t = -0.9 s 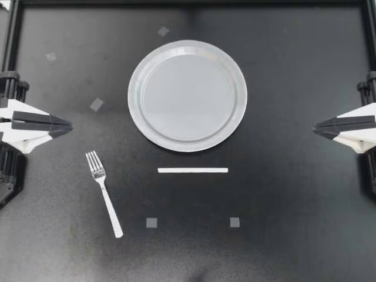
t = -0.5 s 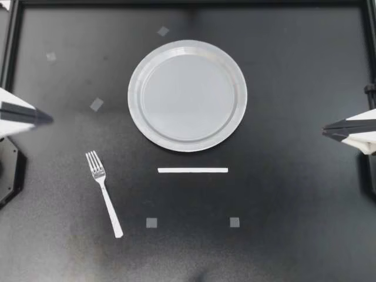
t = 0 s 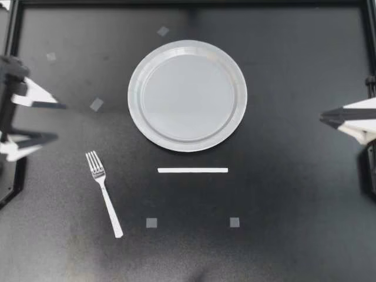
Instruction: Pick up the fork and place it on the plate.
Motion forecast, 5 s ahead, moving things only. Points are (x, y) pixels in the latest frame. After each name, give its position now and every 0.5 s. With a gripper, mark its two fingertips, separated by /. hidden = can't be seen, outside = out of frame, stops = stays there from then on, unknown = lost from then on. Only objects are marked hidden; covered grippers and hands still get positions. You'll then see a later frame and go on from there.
silver fork: (105, 192) (105, 192) (105, 192) (105, 192) (105, 192) (105, 192) (105, 192) (103, 193) (124, 184) (160, 167) (195, 151)
left gripper: (67, 106)/(58, 137) (84, 143)/(61, 171) (106, 175)/(75, 202) (112, 178)/(82, 203) (116, 179)/(88, 203) (116, 184)/(93, 203) (110, 190)/(100, 198) (106, 193)/(101, 196) (126, 182)/(123, 185) (162, 164)/(162, 166) (198, 145)/(200, 148)
right gripper: (321, 115)/(320, 119) (319, 105)/(318, 110) (317, 102)/(316, 106) (320, 103)/(319, 107) (320, 105)/(319, 109) (320, 105)/(318, 110) (320, 105)/(318, 110) (320, 105)/(318, 110) (311, 98)/(308, 105) (296, 86)/(292, 97) (282, 74)/(275, 88)

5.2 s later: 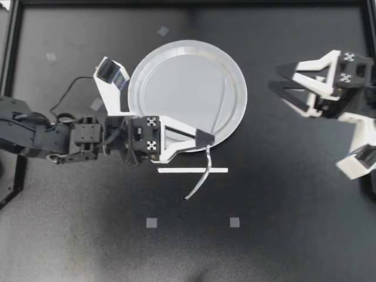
silver fork: (210, 145) (218, 146) (219, 149) (221, 153) (225, 147) (250, 120) (263, 112) (267, 119) (267, 122) (264, 121) (261, 122)
left gripper: (213, 138)/(215, 140) (222, 140)/(224, 142) (223, 143)/(225, 145) (224, 146)/(227, 149) (214, 126)/(215, 139) (177, 124)/(177, 157) (165, 127)/(163, 168) (169, 135)/(166, 175) (169, 142)/(165, 181) (165, 146)/(160, 186) (164, 147)/(159, 186)
right gripper: (276, 69)/(269, 85) (237, 86)/(232, 100) (229, 92)/(226, 99) (224, 95)/(223, 100) (230, 90)/(228, 96) (268, 115)/(267, 123) (287, 129)/(286, 137) (293, 137)/(291, 142) (295, 141)/(292, 145) (290, 140)/(288, 144) (288, 140)/(286, 145)

